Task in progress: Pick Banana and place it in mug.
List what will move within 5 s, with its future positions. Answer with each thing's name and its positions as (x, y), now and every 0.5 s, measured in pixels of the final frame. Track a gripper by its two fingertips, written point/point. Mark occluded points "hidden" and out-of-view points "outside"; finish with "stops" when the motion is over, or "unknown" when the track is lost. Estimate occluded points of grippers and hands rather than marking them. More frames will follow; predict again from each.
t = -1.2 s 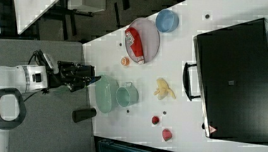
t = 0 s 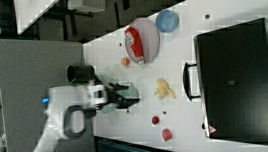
peeled toy banana: (164, 89) (164, 89) (164, 89) (158, 90) (148, 91) (137, 93) (127, 94) (118, 97) (108, 99) (114, 98) (126, 96)
black robot gripper: (140, 100)/(129, 87) (161, 97)/(149, 89) (168, 96)/(156, 88) (164, 96)/(153, 89) (153, 98)/(143, 91) (142, 99)/(133, 94) (132, 101)/(123, 95) (122, 103)/(114, 97) (112, 104)/(105, 99) (116, 106)/(110, 98) (125, 106)/(118, 94)

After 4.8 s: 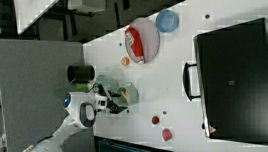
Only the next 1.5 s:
black robot gripper: (127, 108)/(121, 96) (118, 103)/(109, 90) (101, 99)/(88, 81) (91, 97)/(76, 77)

